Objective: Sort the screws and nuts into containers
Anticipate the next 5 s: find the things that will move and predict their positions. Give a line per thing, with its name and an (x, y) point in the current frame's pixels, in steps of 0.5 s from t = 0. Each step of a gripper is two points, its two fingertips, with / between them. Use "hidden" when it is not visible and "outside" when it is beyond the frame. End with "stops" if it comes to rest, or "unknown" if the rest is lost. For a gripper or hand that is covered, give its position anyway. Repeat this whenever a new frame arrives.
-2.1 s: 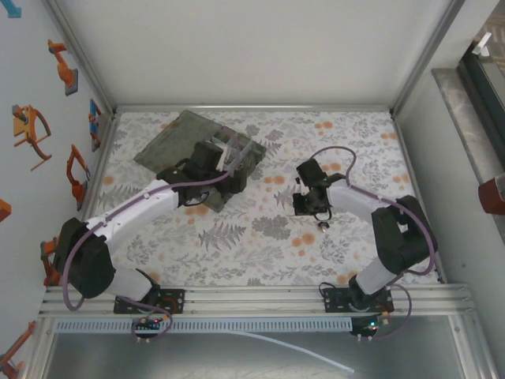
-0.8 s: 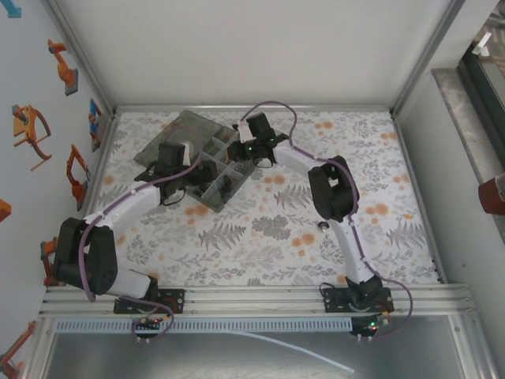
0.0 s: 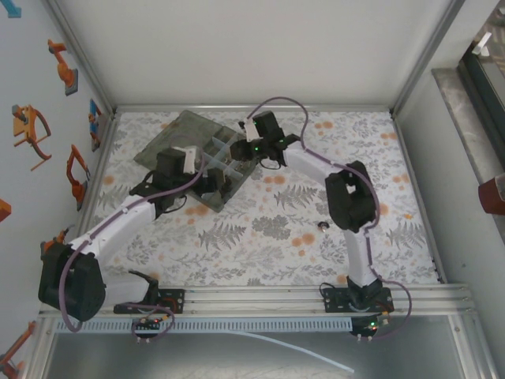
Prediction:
robot's left gripper: (196, 176)/(220, 175) (253, 185)/(274, 200) (284, 189)/(297, 203) (309, 204)/(315, 216) (321, 216)/(324, 225) (326, 217)/(329, 225) (325, 218)/(327, 222) (307, 204)/(309, 206) (274, 161)/(277, 162) (288, 194)/(295, 201) (299, 194)/(307, 202)
robot's right gripper: (231, 152)/(237, 151) (290, 204)/(307, 207) (309, 212)/(334, 219) (309, 226)/(331, 233) (308, 228)/(330, 234) (308, 228)/(330, 234) (307, 229)/(330, 234) (305, 226)/(328, 231) (281, 202)/(303, 205) (288, 208)/(310, 210) (296, 216)/(318, 219)

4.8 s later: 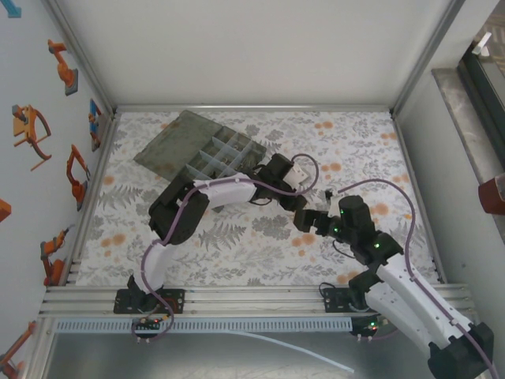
robot's left gripper: (296, 196)/(304, 204) (298, 197)/(304, 204) (298, 198)/(300, 200) (274, 162)/(276, 164) (284, 192)/(291, 198) (294, 194)/(301, 202) (294, 199)/(296, 202) (283, 191)/(284, 192) (256, 171)/(257, 171) (218, 163)/(219, 163) (212, 170)/(217, 171)
robot's right gripper: (295, 215)/(317, 217) (297, 217)/(320, 219) (298, 215)/(320, 217) (284, 194)/(307, 196) (286, 199)/(308, 199) (297, 214)/(318, 215) (297, 215)/(318, 216) (296, 212)/(318, 213) (286, 205)/(307, 206) (276, 194)/(296, 195) (278, 193)/(299, 194)

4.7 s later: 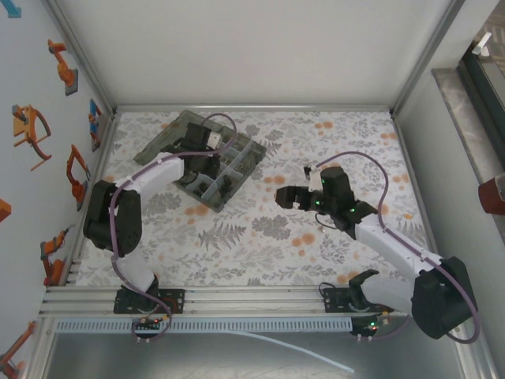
small silver screw: (323, 230) hidden hidden hidden hidden hidden hidden hidden hidden hidden (227, 160)
robot's left gripper: (213, 165)/(214, 165) (211, 168)/(219, 170) (237, 179)/(258, 196) (244, 188)/(262, 206) (243, 188)/(261, 206) (207, 172)/(232, 180) (188, 164)/(213, 165) (186, 157)/(208, 155) (186, 159)/(206, 156) (185, 161)/(205, 159) (185, 163)/(205, 162)
robot's right gripper: (276, 194)/(297, 195) (286, 198)/(308, 201) (314, 227)/(328, 232) (317, 226)/(326, 228) (319, 226)/(319, 226) (306, 208)/(306, 208) (270, 152)/(270, 152) (241, 145)/(241, 145) (229, 147)/(229, 147) (225, 149)/(225, 149) (226, 151)/(226, 151)

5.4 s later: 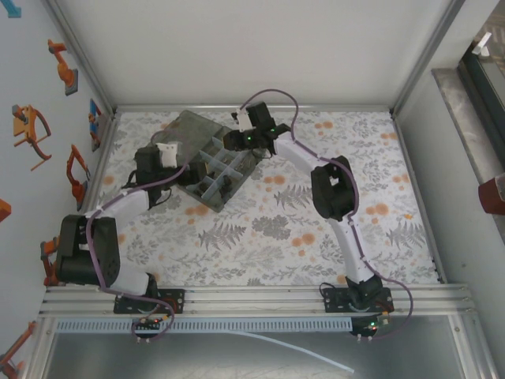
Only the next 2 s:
robot's left gripper: (184, 168)/(205, 167) (166, 169)/(191, 168) (135, 197)/(163, 192) (141, 183)/(168, 181) (138, 179)/(165, 176)
robot's right gripper: (223, 144)/(228, 143) (257, 151)/(268, 149) (321, 174)/(350, 177) (331, 182)/(359, 181) (338, 178)/(365, 179)

